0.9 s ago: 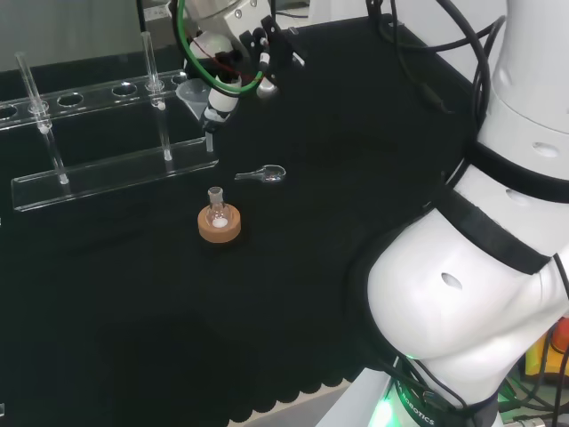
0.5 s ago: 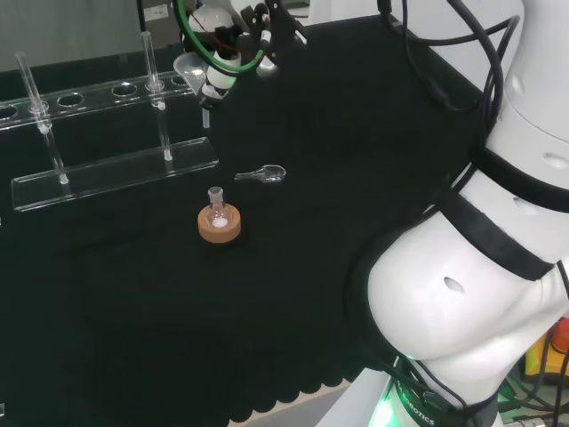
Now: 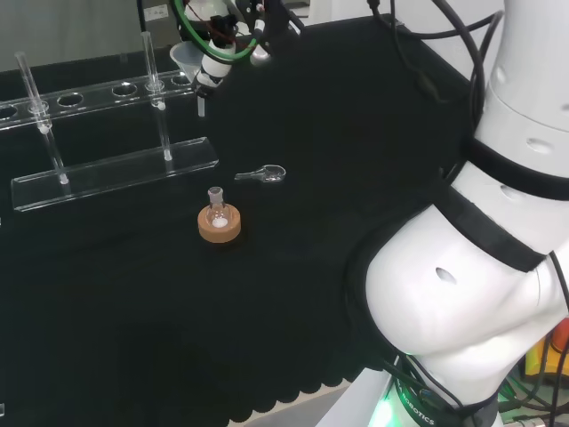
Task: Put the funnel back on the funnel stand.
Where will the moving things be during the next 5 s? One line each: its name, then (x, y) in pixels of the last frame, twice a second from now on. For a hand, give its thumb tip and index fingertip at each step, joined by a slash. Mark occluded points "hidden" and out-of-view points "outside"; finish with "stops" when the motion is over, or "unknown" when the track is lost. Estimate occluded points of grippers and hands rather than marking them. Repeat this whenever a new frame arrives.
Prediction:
translucent plastic funnel: (190, 69) (186, 36) (188, 23) (187, 20) (181, 33) (178, 40) (179, 45) (181, 50) (182, 55) (181, 60) (180, 72)
five-fingered robot hand: (202, 93)/(204, 68) (195, 60)/(199, 36) (196, 47)/(201, 24) (195, 43)/(200, 20) (189, 52)/(194, 30) (185, 58)/(191, 36) (187, 63)/(191, 42) (188, 66)/(193, 46) (189, 70)/(195, 50) (189, 76)/(195, 54) (187, 76)/(196, 54)

